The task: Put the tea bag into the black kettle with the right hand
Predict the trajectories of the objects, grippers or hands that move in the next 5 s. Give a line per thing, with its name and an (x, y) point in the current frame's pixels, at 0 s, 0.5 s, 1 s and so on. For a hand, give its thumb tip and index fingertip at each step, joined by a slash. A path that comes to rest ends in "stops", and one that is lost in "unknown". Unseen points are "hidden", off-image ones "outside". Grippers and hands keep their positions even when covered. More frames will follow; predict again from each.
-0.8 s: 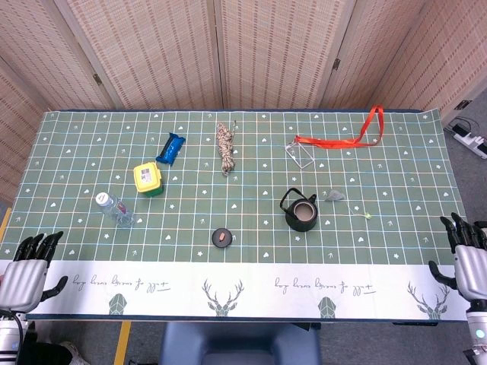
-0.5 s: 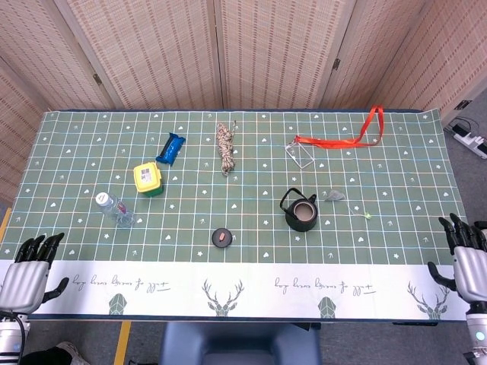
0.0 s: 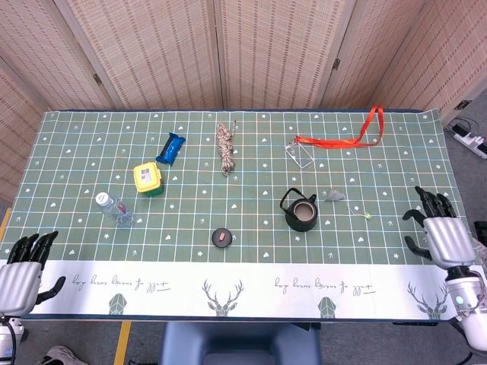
right robot hand: (406, 238)/(404, 218) (399, 222)/(397, 210) (389, 224)/(387, 211) (380, 225)/(377, 212) (375, 224)/(372, 210) (370, 221)/(367, 209) (368, 220)/(366, 211) (368, 221)/(368, 215) (369, 221)/(370, 216) stops

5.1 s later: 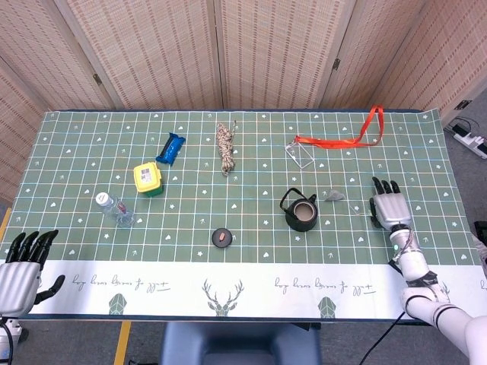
grey tea bag with green tag: (335, 196) (335, 196) (336, 203) (322, 185) (308, 199) (305, 203) (304, 206) (302, 210) stops
left robot hand: (64, 276)/(58, 230) (64, 276)/(58, 230) (61, 275)/(55, 230) (58, 273)/(50, 228) stops
right robot hand: (371, 217)/(373, 214) (367, 205)/(369, 202) (354, 186)/(356, 181) (340, 173)/(340, 168) (326, 172)/(325, 166) (318, 176)/(316, 170) (315, 188)/(313, 182) (314, 205)/(312, 199) (320, 215)/(317, 208) (328, 227)/(318, 205) (337, 233)/(324, 208)

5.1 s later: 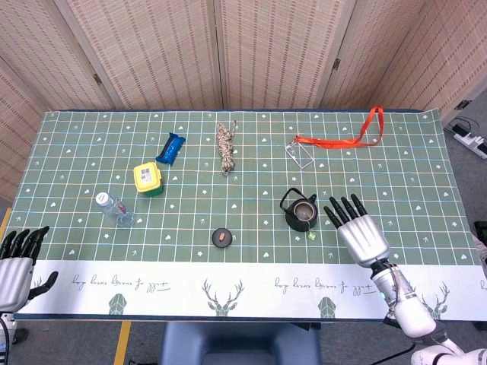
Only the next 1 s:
right robot hand: (339, 233)/(326, 208) (397, 254)/(394, 207) (451, 271)/(469, 223)

